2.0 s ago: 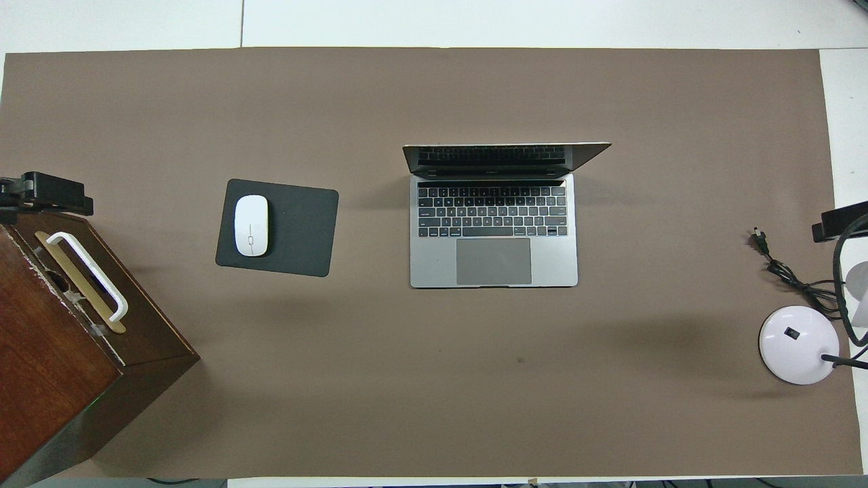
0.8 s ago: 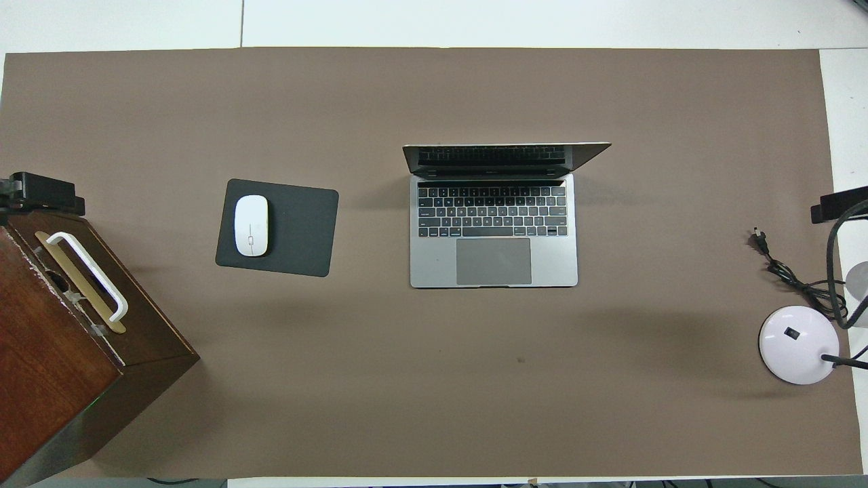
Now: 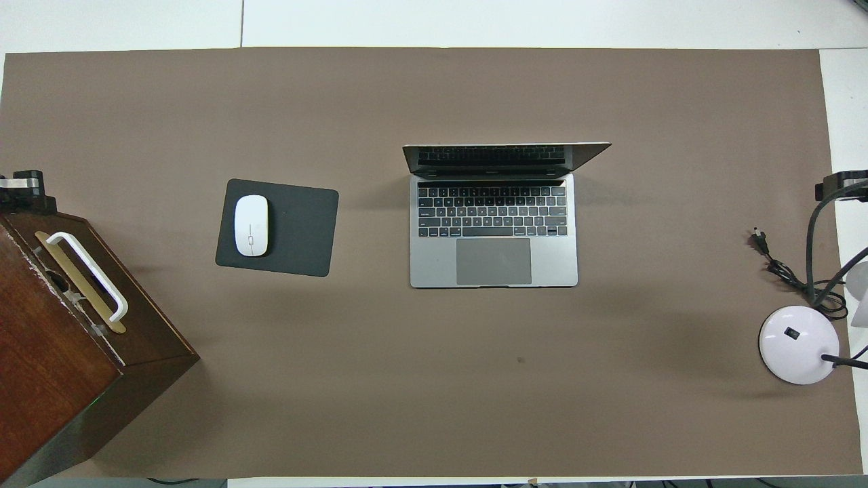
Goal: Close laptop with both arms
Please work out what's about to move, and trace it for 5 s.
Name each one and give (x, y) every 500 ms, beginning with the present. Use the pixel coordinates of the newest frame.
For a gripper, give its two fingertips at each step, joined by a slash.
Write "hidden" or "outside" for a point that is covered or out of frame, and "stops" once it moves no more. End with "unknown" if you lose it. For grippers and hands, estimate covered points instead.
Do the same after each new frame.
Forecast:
robot's left gripper: (46, 204)/(45, 204) (35, 172)/(34, 172) (75, 176)/(74, 176) (152, 212)/(151, 212) (225, 256)/(225, 256) (300, 272)/(299, 272) (355, 271)/(355, 271) (386, 278)/(386, 278) (411, 270)/(410, 270) (419, 261)/(418, 261) (420, 262)/(419, 262)
robot's right gripper: (849, 190)/(820, 191) (821, 190)/(820, 190) (789, 150)/(788, 150) (675, 110)/(675, 110) (548, 140)/(548, 141) (544, 137)/(543, 137) (549, 126)/(548, 126) (546, 131)/(546, 131) (514, 154)/(513, 154) (527, 141)/(527, 141) (526, 124)/(525, 124)

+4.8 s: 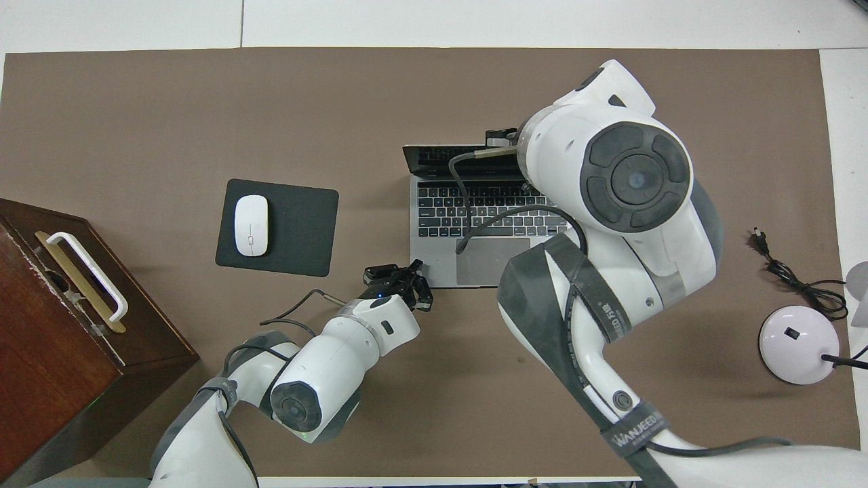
robot's right gripper: (524, 133)/(523, 133) (524, 105)/(524, 105) (533, 97)/(532, 97) (518, 89)/(518, 89) (504, 90)/(504, 90) (500, 95)/(499, 95) (501, 109)/(501, 109) (500, 142)/(499, 142) (500, 183)/(499, 183) (495, 216)/(495, 216) (493, 225)/(493, 225)

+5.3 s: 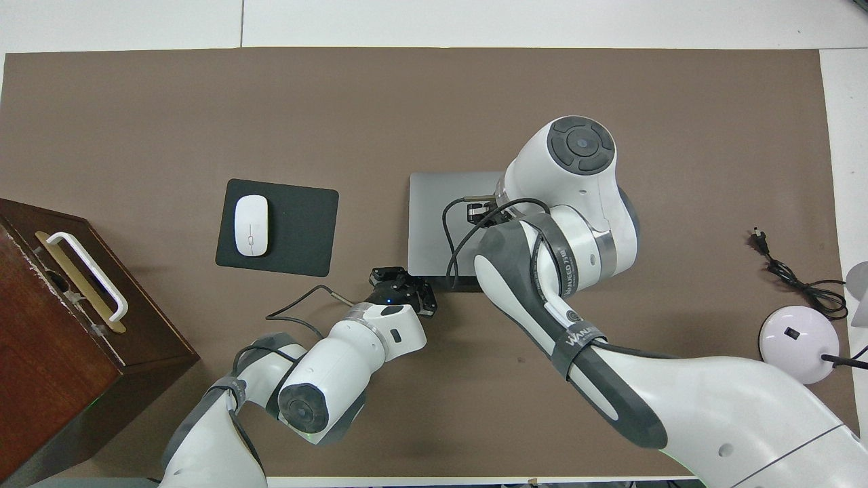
robot's left gripper: (424, 266)/(424, 266) (424, 266)/(424, 266) (424, 266)/(424, 266) (424, 266)/(424, 266) (422, 264)/(421, 263) (417, 260)/(417, 260) (415, 258)/(414, 258) (410, 255)/(409, 255) (406, 261)/(405, 261) (398, 275)/(397, 275) (365, 292)/(364, 292)
robot's right gripper: (493, 226)/(493, 226) (494, 229)/(493, 229) (495, 229)/(494, 229) (525, 209)/(525, 209) (600, 180)/(600, 180) (720, 181)/(720, 181) (831, 195)/(830, 195) (845, 233)/(844, 233) outside/(819, 223) outside/(814, 220) outside/(813, 221)

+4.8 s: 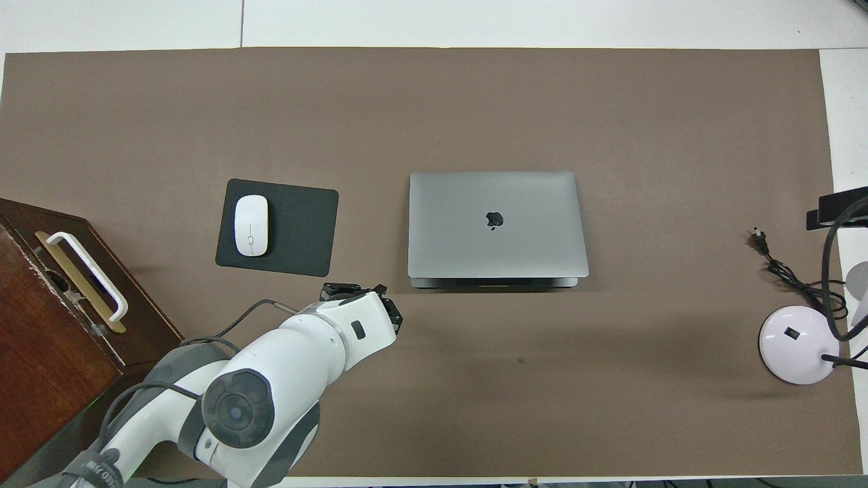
robot's left gripper: (383, 288)/(382, 288) (309, 299)/(309, 299) (223, 294)/(222, 294) (112, 286)/(111, 286) (45, 284)/(45, 284) (42, 262)/outside (55, 236)/outside (61, 207)/outside (56, 204)/outside (69, 207)/outside (67, 205)/outside
robot's right gripper: outside/(814, 221) outside/(810, 216) outside/(806, 216) outside/(799, 216) outside/(803, 206) stops

